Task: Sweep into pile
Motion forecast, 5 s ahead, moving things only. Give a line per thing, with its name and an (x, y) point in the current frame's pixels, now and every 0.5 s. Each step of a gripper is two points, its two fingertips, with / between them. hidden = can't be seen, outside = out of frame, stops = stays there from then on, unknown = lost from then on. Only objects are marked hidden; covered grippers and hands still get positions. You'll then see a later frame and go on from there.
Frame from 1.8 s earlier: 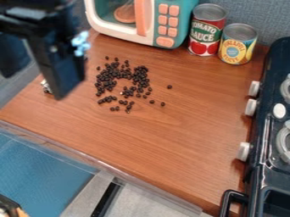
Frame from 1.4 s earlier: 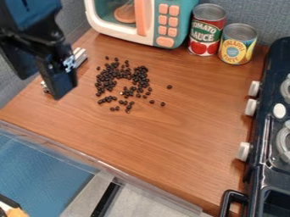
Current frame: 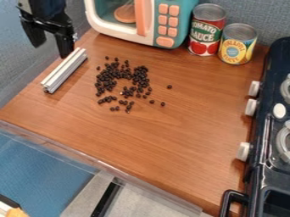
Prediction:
silver metal bar: (64, 70) (64, 70) (64, 70) (64, 70) (64, 70) (64, 70) (64, 70) (65, 72) (71, 75) (79, 80) (91, 84)
black robot gripper: (38, 46)/(66, 57) (41, 51)/(68, 62) (44, 57)/(70, 67) (46, 60)/(72, 70) (49, 63)/(74, 74) (52, 68)/(74, 77) (54, 70)/(68, 77) (55, 71)/(66, 77) (62, 74)/(73, 80) (70, 78)/(82, 84) (82, 82)/(95, 89)

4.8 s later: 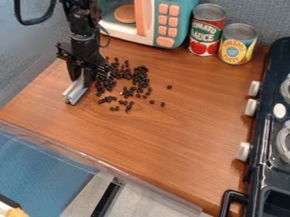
silver metal bar: (84, 82) (102, 87) (118, 92) (137, 96) (155, 102) (157, 95) (133, 60) (100, 47) (81, 47) (81, 55) (84, 60)
pile of black beans: (123, 83) (127, 84) (137, 88) (154, 95) (170, 102) (176, 104) stops
black robot gripper: (75, 80)/(87, 87) (93, 85)/(106, 92) (109, 89)/(122, 96) (129, 95)/(143, 103) (147, 101)/(161, 109) (148, 94)/(162, 101) (125, 55)/(141, 60) (89, 42)/(104, 47) (70, 44)/(84, 49) (71, 55)/(84, 60) (74, 59)/(86, 65)

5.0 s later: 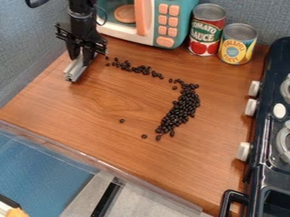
silver metal bar: (84, 60) (88, 64) (92, 67) (106, 74) (118, 79) (129, 81) (140, 85) (152, 93) (163, 101) (121, 77) (98, 65)
pile of black beans: (178, 104) (178, 104) (178, 104) (178, 104) (179, 104) (179, 104) (181, 105) (183, 105) (185, 106) stops
black robot gripper: (74, 59)/(86, 65) (79, 63)/(91, 69) (83, 66)/(95, 72) (97, 72)/(109, 79) (110, 77)/(122, 84) (120, 78)/(132, 86) (131, 83)/(143, 91) (143, 90)/(154, 99) (154, 98)/(166, 106) (113, 74)/(126, 82) (89, 64)/(102, 70)

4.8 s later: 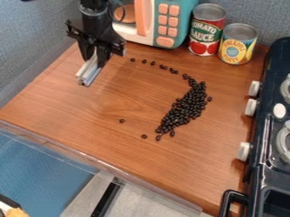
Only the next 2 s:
silver metal bar: (97, 62) (100, 70) (100, 68) (101, 67) (125, 71)
black robot gripper: (88, 60)/(101, 67) (91, 69)/(103, 75) (92, 66)/(102, 73) (92, 64)/(103, 72) (116, 68)/(126, 76)

